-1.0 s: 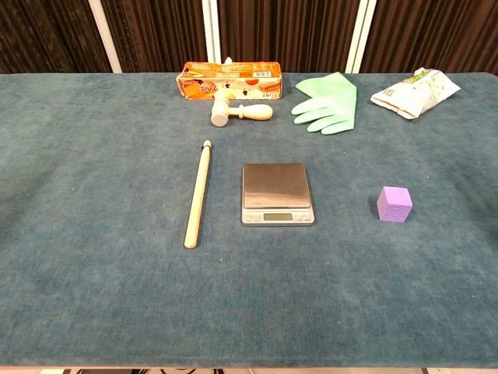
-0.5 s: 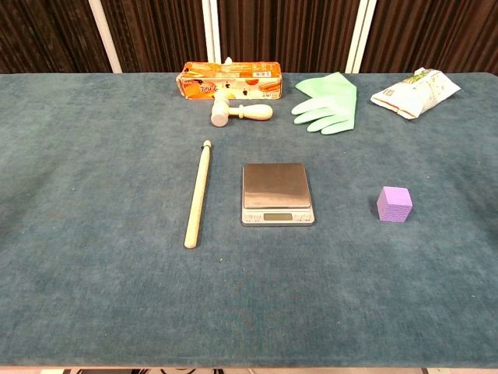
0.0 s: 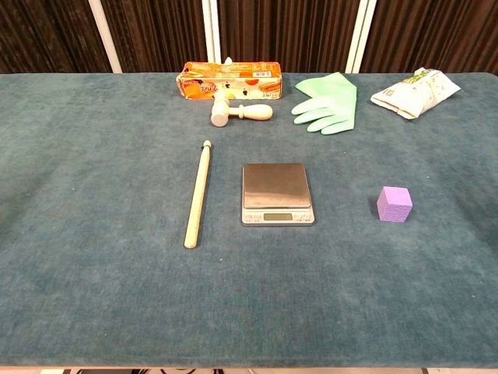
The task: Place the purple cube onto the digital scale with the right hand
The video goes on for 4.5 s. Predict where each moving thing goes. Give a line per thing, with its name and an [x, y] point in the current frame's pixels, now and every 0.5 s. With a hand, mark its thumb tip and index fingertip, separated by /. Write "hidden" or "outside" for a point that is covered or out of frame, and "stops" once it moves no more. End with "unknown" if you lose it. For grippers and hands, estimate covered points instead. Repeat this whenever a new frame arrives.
purple cube: [395, 204] [395, 204] [395, 204] [395, 204] [395, 204] [391, 201] [367, 187] [326, 173] [301, 176] [291, 177]
robot hand: outside [496, 187]/[461, 109] [399, 202]/[361, 142] [389, 209]/[361, 165] [400, 213]/[379, 180] [397, 210]/[383, 184] [370, 196]/[360, 169] [330, 181]/[317, 152] [306, 183]/[287, 145] [304, 174]/[280, 122]

